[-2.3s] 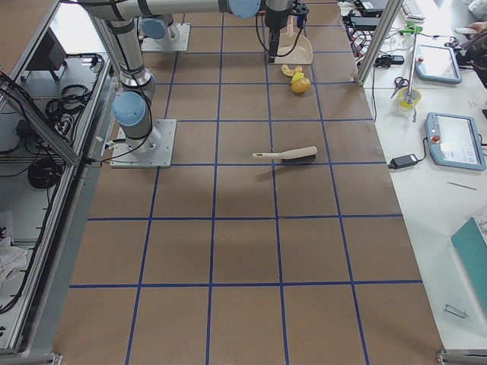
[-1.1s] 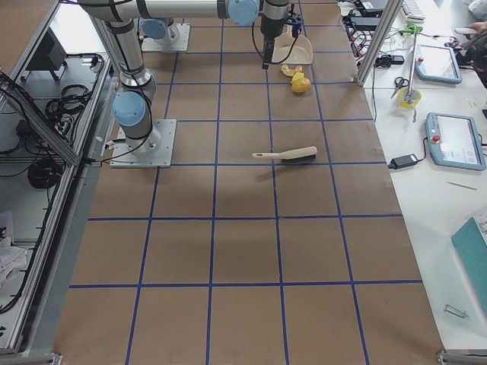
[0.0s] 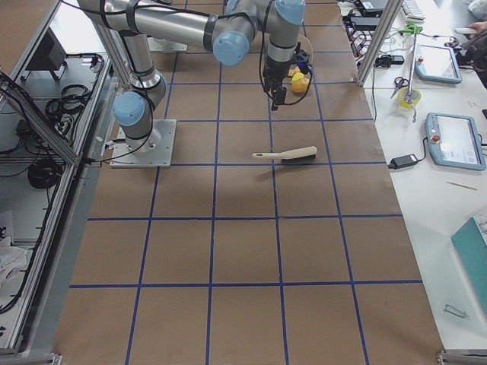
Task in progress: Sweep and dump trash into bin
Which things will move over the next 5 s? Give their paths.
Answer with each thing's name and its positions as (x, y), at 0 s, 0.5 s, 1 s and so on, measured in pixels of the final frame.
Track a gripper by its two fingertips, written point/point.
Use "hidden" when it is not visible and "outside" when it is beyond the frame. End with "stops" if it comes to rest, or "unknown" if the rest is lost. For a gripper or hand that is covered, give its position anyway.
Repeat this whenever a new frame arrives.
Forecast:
beige hand brush: (291, 155) (291, 155) (291, 155) (291, 155) (291, 155) (291, 155) (291, 154) (291, 154) (291, 153) (296, 145) (301, 137)
robot's left gripper: (292, 12)/(281, 19) (301, 16)/(286, 19) (301, 19)/(285, 20) (300, 24)/(284, 24) (299, 26)/(284, 27) (295, 27)/(290, 28) stops
robot's right gripper: (267, 92)/(273, 109) (266, 122)/(274, 139) (267, 136)/(275, 153) (268, 145)/(276, 163) (266, 147)/(272, 165) (262, 149)/(269, 166) (260, 150)/(266, 166) (261, 152)/(265, 165) (263, 156)/(265, 162) (266, 155)/(267, 160) (274, 133)/(275, 138)

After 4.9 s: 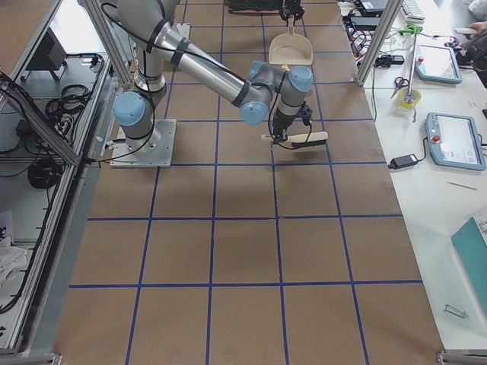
beige hand brush: (301, 139) (297, 121) (293, 103) (293, 92) (291, 86) (290, 80) (289, 73) (287, 65) (286, 59) (285, 51) (285, 46)
round orange bun: hidden hidden (301, 86) (301, 83) (301, 79) (301, 74) (302, 67) (304, 61) (305, 54) stops
yellow sponge piece: hidden hidden (298, 78) (298, 76) (299, 73) (300, 68) (302, 62) (300, 55) (299, 49) (297, 46) hidden
small croissant: (291, 71) (291, 71) (291, 71) (290, 71) (290, 70) (289, 69) (289, 65) (289, 60) (290, 56) stops
robot's right gripper: (274, 136)/(275, 141) (273, 113)/(274, 117) (268, 98)/(268, 103) (268, 92)/(269, 96) (267, 86)/(267, 90) (267, 77)/(267, 81) (267, 69)/(267, 73) (265, 60)/(265, 63) (263, 54)/(263, 58) (264, 46)/(263, 49) (263, 40)/(263, 43)

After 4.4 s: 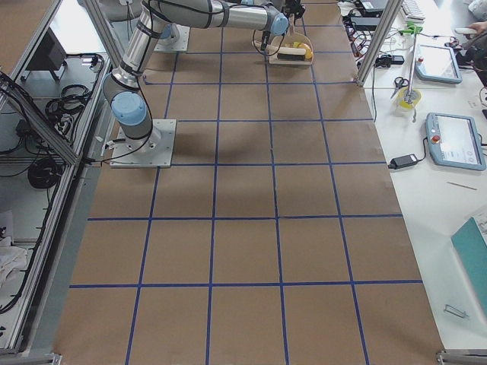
beige hand brush: (285, 52) (285, 47) (288, 48) (296, 59) (303, 77) (306, 107) (310, 136) (311, 141) (310, 145) (308, 147) (306, 150)
beige dustpan: (291, 48) (291, 47) (293, 44) (297, 34) (300, 21) hidden hidden hidden hidden hidden hidden
round orange bun: (304, 52) (304, 53) (306, 49) (310, 38) (313, 26) hidden hidden hidden hidden hidden hidden
small croissant: (289, 53) (289, 54) (291, 50) (295, 40) hidden hidden hidden hidden hidden hidden hidden
robot's left gripper: (295, 26)/(289, 26) (295, 26)/(289, 26) (295, 25)/(289, 26) (295, 22)/(290, 22) (293, 9)/(288, 10) outside outside outside outside outside outside
robot's right gripper: (264, 47)/(263, 51) (264, 41)/(263, 45) (263, 40)/(262, 43) (270, 49)/(270, 52) (277, 77)/(277, 81) (281, 118)/(281, 122) (281, 134)/(282, 138) (282, 140)/(283, 145) (282, 141)/(283, 146) (281, 146)/(281, 151) (278, 148)/(278, 152)

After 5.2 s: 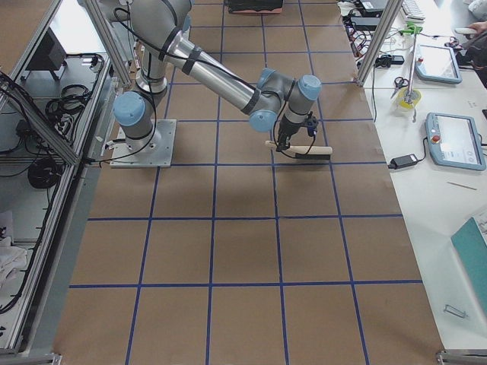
beige dustpan: hidden hidden hidden hidden (289, 17) (289, 25) (288, 39) (289, 43) stops
robot's left gripper: outside outside outside outside outside (293, 10)/(287, 10) (292, 21)/(286, 21) (292, 25)/(286, 26) stops
robot's right gripper: (278, 147)/(278, 152) (277, 147)/(277, 152) (277, 147)/(277, 152) (276, 147)/(276, 152) (276, 147)/(276, 152) (275, 147)/(275, 152) (275, 147)/(275, 152) (275, 146)/(276, 153) (278, 142)/(279, 154) (284, 123)/(285, 139) (284, 86)/(286, 102)

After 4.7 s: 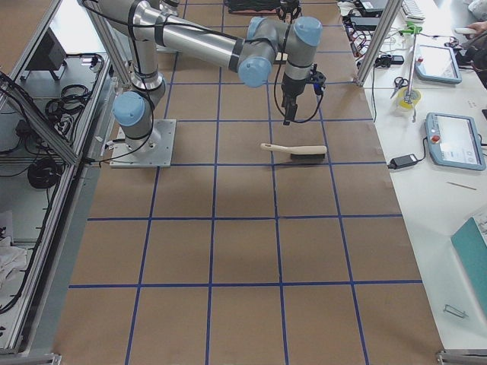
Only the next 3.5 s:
robot's left gripper: (292, 28)/(286, 28) (293, 28)/(285, 28) (296, 21)/(282, 23) (287, 2)/(272, 5) outside outside outside outside
robot's right gripper: (284, 113)/(286, 129) (283, 76)/(284, 91) (280, 65)/(281, 79) (276, 59)/(278, 74) (274, 57)/(276, 73) (273, 55)/(275, 71) (271, 56)/(273, 71) (268, 58)/(270, 73)

